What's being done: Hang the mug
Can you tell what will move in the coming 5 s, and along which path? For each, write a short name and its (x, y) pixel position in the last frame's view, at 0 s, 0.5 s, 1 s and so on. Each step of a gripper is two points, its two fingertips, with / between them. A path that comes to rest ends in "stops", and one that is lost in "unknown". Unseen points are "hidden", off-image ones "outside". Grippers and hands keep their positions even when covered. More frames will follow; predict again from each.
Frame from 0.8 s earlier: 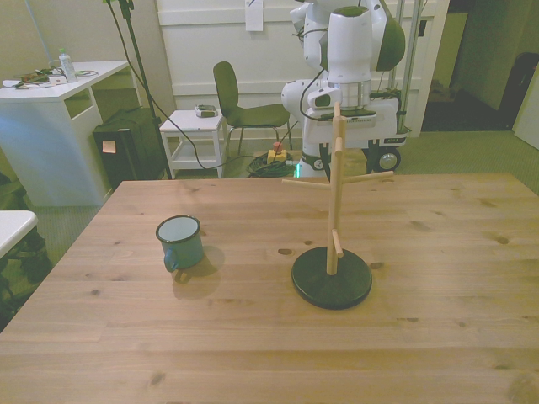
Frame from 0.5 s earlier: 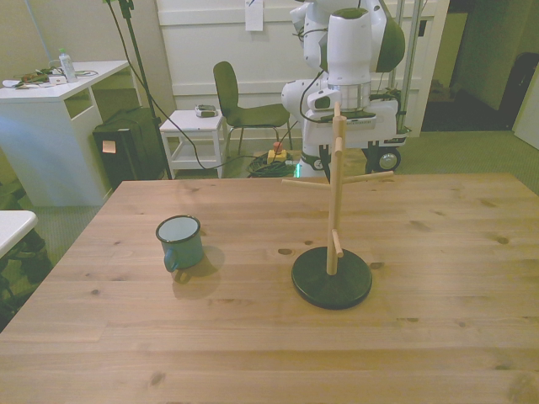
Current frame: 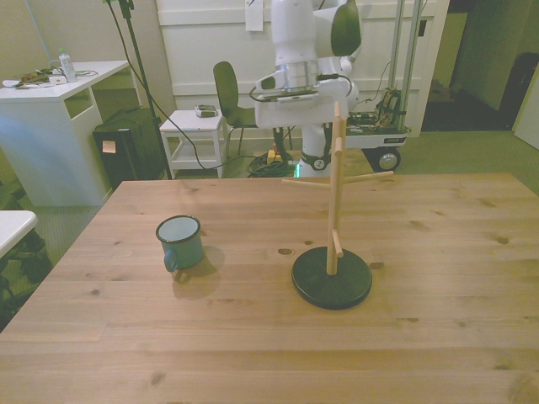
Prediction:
blue enamel mug: (180, 242) (180, 242) (180, 242) (180, 242) (180, 242) (180, 242) (184, 242) (187, 243) (189, 243) (195, 242) (227, 212)
robot gripper: (286, 166)/(325, 162) (206, 157)/(236, 156) (156, 174)/(182, 175) (134, 194)/(160, 197) (139, 217)/(168, 220) (155, 235)/(185, 238) (164, 245)/(194, 247) (168, 245)/(191, 247) (173, 244)/(187, 245) (177, 243)/(184, 244) (207, 216)/(215, 216)

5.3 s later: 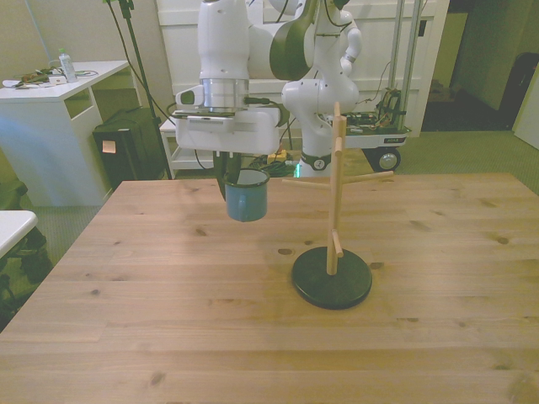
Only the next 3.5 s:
blue enamel mug: (247, 194) (262, 178) (270, 167) (277, 167) (285, 174) (292, 180) (293, 185) (304, 202)
robot gripper: (226, 200)/(233, 199) (240, 183)/(248, 182) (247, 173)/(255, 172) (252, 173)/(261, 173) (260, 179)/(269, 179) (268, 185)/(277, 185) (269, 187)/(280, 187) (254, 188)/(276, 190)

